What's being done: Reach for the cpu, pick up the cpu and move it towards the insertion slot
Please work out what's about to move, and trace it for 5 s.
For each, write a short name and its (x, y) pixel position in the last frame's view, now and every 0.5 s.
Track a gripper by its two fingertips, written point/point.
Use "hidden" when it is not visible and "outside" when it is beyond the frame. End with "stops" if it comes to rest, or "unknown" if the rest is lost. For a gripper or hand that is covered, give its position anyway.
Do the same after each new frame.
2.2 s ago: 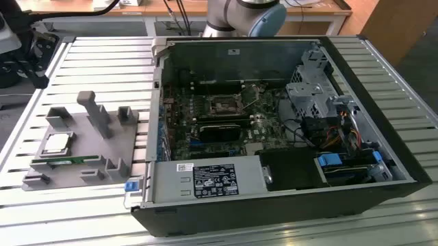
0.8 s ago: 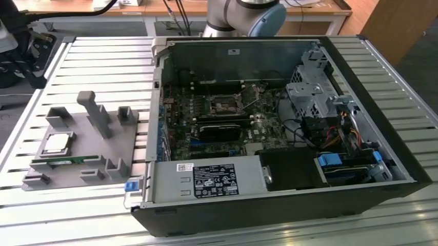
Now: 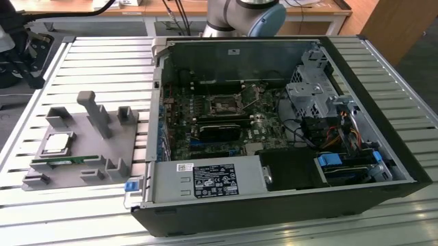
gripper: (42, 83)/(42, 83) (40, 83)/(39, 83) (38, 83)/(37, 83) (36, 83)/(35, 83) (34, 84)/(34, 84) (32, 86)/(32, 86) (30, 90)/(30, 90) (28, 94)/(28, 94) (35, 98)/(23, 99) (41, 101)/(19, 102) (48, 104)/(15, 106)

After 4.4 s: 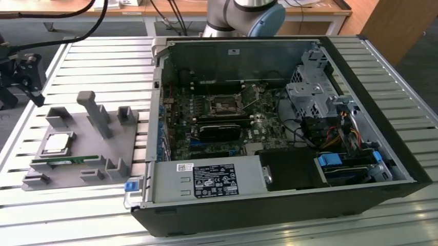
gripper: (40, 101)/(21, 102) (46, 103)/(17, 105) (49, 107)/(17, 108) (50, 110)/(18, 112) (50, 113)/(19, 115) (52, 117)/(21, 119) (54, 120)/(23, 122) (57, 122)/(23, 125) (60, 124)/(24, 128) (62, 127)/(26, 131) (64, 130)/(29, 133)

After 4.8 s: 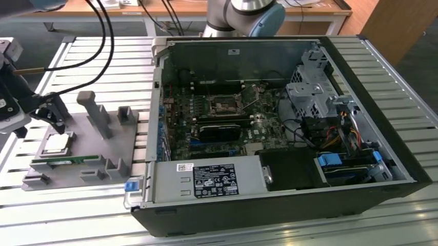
gripper: (63, 129)/(28, 132) (65, 131)/(30, 134) (66, 132)/(33, 136) (68, 135)/(35, 137) (69, 136)/(36, 139) (70, 138)/(38, 141) (72, 139)/(40, 141) (73, 139)/(41, 141) (74, 139)/(42, 142) (74, 140)/(43, 142) (73, 140)/(46, 142)

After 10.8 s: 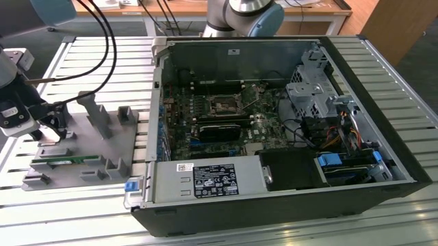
silver square CPU: (49, 135) (49, 134) (48, 133) (47, 132) (46, 131) (46, 131) (45, 131) stops
gripper: (65, 134)/(43, 136) (64, 133)/(43, 135) (63, 132)/(42, 134) (63, 131)/(41, 133) (62, 130)/(40, 132) (62, 130)/(40, 132) (61, 130)/(39, 131) (61, 129)/(39, 131) stops

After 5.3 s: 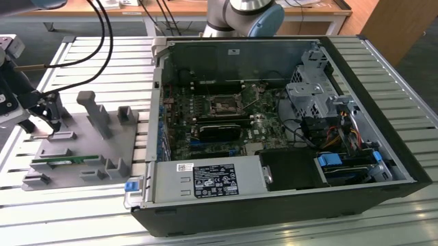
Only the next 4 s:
silver square CPU: (42, 128) (41, 127) (40, 125) (39, 124) (37, 123) (36, 121) (34, 120) stops
gripper: (59, 127)/(36, 128) (58, 126)/(35, 127) (57, 124)/(34, 126) (55, 122)/(32, 124) (54, 121)/(31, 122) (52, 119)/(29, 120) (51, 117)/(28, 119) (50, 116)/(26, 118) (49, 115)/(25, 116)

